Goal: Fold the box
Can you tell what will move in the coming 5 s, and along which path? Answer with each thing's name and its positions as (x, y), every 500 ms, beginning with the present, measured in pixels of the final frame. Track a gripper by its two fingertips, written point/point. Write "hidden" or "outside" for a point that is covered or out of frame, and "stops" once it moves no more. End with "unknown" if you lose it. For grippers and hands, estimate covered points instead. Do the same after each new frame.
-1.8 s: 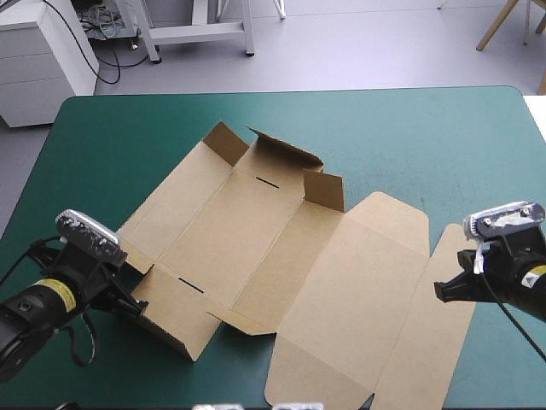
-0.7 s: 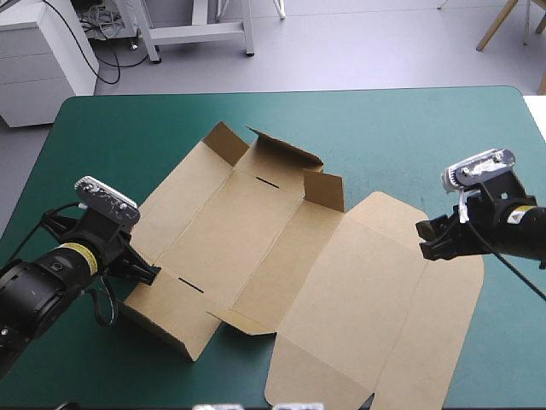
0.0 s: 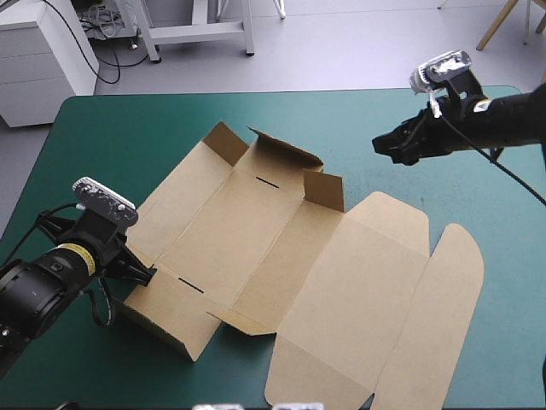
brown cardboard box: (304, 275) (304, 275) (303, 272) (302, 269) (300, 267) (292, 269) stops
right gripper: (375, 149)/(373, 141) (328, 174)/(325, 168) (323, 178)/(321, 172) (319, 181)/(318, 176) (313, 184)/(311, 180) (294, 186)/(292, 182) (308, 173)/(309, 166) (345, 148)/(351, 139) (390, 193)/(403, 179) (430, 255)/(449, 235) (432, 292)/(452, 267)

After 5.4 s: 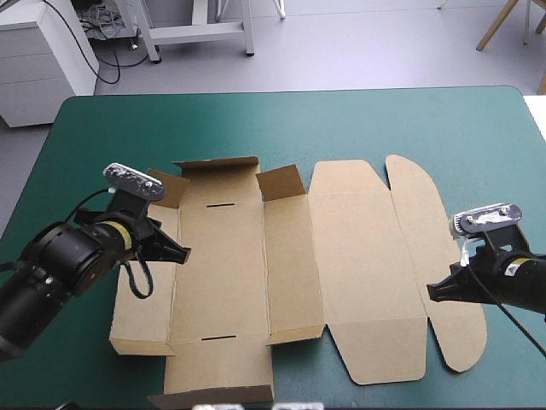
brown cardboard box: (288, 272) (288, 272) (288, 272) (288, 272) (288, 272) (288, 272) (288, 271) (287, 270) (293, 271) (300, 273) (308, 275)
left gripper: (158, 224)/(182, 253) (140, 216)/(153, 229) (60, 224)/(69, 227) (53, 242)/(60, 226) (89, 265)/(98, 251) (124, 288)/(136, 276) (152, 303)/(163, 293) (154, 289)/(157, 284) (179, 256)/(181, 254) (208, 219)/(210, 220) (237, 182)/(239, 185)
right gripper: (431, 292)/(451, 267) (431, 291)/(451, 267) (431, 290)/(450, 266) (431, 289)/(450, 263) (430, 289)/(450, 263) (429, 289)/(449, 262) (428, 290)/(447, 263) (425, 294)/(442, 265) (424, 292)/(441, 263) (424, 289)/(442, 259) (424, 287)/(442, 256)

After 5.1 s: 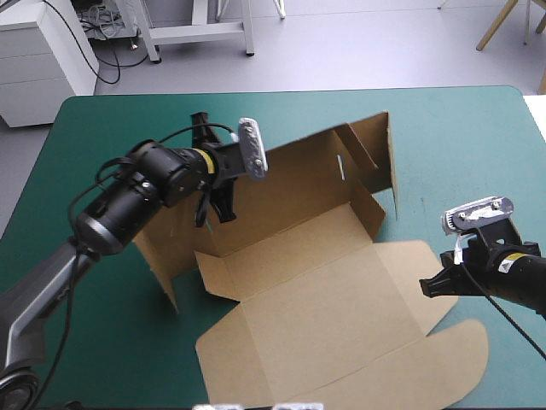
brown cardboard box: (309, 275) (304, 280) (300, 285) (299, 289) stops
left gripper: (241, 177)/(243, 180) (261, 177)/(262, 180) (265, 181)/(265, 185) (262, 186)/(263, 191) stops
right gripper: (424, 286)/(442, 255) (424, 286)/(442, 255) (430, 270)/(448, 235) (439, 235)/(453, 197) (448, 162)/(446, 128) (427, 154)/(424, 130) (400, 158)/(398, 145) (391, 176)/(389, 167) (392, 216)/(391, 208) (389, 241)/(388, 235) (378, 246)/(375, 240)

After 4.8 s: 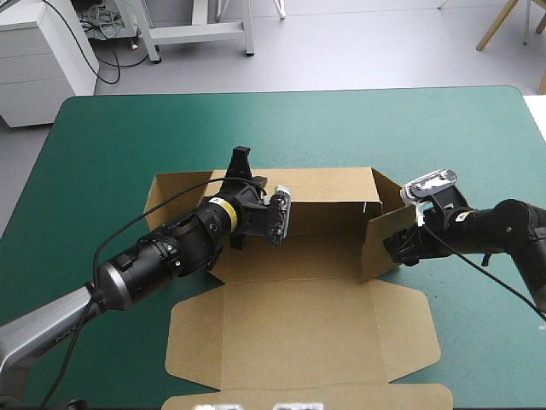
left gripper: (262, 186)/(263, 191) (261, 186)/(262, 191) (262, 187)/(263, 192) (263, 188)/(264, 193) (263, 182)/(262, 203) (259, 179)/(254, 228) (221, 184)/(227, 248) (135, 184)/(159, 243) (83, 165)/(100, 231) (77, 162)/(93, 229) (78, 162)/(94, 230)
right gripper: (386, 248)/(384, 242) (366, 244)/(364, 238) (369, 237)/(367, 232) (372, 231)/(370, 225) (371, 229)/(370, 224) (373, 226)/(371, 221) (376, 219)/(374, 214) (378, 217)/(376, 211) (381, 204)/(378, 198) (385, 193)/(382, 186) (391, 206)/(389, 198)

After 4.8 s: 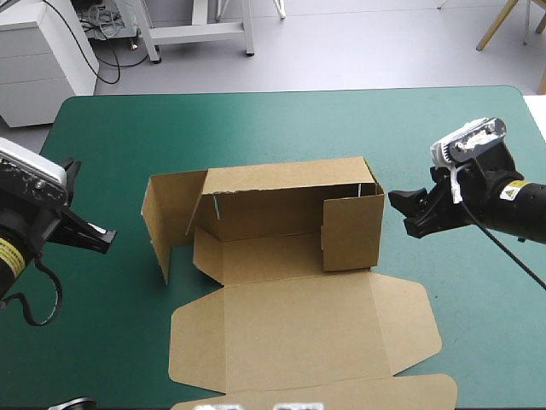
brown cardboard box: (295, 284) (295, 284) (295, 284) (295, 284) (295, 284) (292, 281) (294, 278) (300, 274) (306, 273) (316, 277) (326, 281)
left gripper: (78, 162)/(94, 230) (78, 162)/(94, 230) (80, 163)/(95, 231) (82, 165)/(97, 233) (83, 166)/(98, 234) (83, 166)/(98, 234) (84, 167)/(99, 235) (86, 168)/(100, 236) stops
right gripper: (392, 202)/(389, 194) (391, 213)/(388, 205) (376, 215)/(373, 208) (371, 223)/(368, 216) (362, 225)/(369, 220) (346, 219)/(362, 214) (348, 204)/(363, 199) (359, 185)/(371, 182) (367, 174)/(378, 171) (370, 183)/(384, 180) (372, 192)/(390, 188)

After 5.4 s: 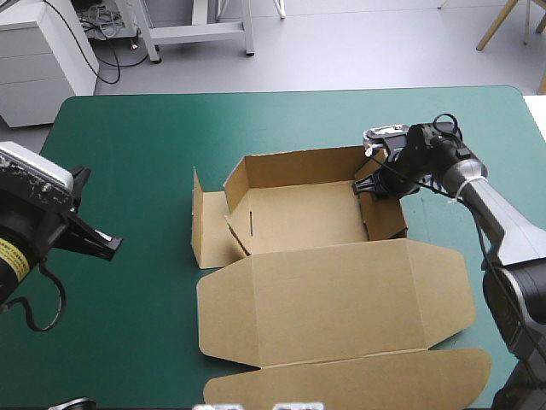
brown cardboard box: (333, 284) (333, 284) (333, 284) (333, 284) (333, 284) (335, 286) (352, 275) (371, 260) (386, 248) (389, 247) (391, 246)
left gripper: (88, 169)/(102, 237) (89, 170)/(102, 237) (90, 171)/(103, 238) (91, 172)/(104, 239) (94, 174)/(106, 242) (95, 175)/(107, 243) (93, 174)/(105, 241) (110, 181)/(129, 236) (127, 191)/(150, 231) (121, 196)/(132, 224) (117, 200)/(117, 219)
right gripper: (374, 198)/(394, 194) (394, 189)/(413, 195) (413, 179)/(431, 196) (390, 176)/(404, 190) (374, 193)/(393, 194) (380, 201)/(391, 199) (398, 180)/(406, 179) (430, 169)/(438, 168) (459, 163)/(468, 163) (462, 165)/(471, 164) (464, 166)/(473, 165)

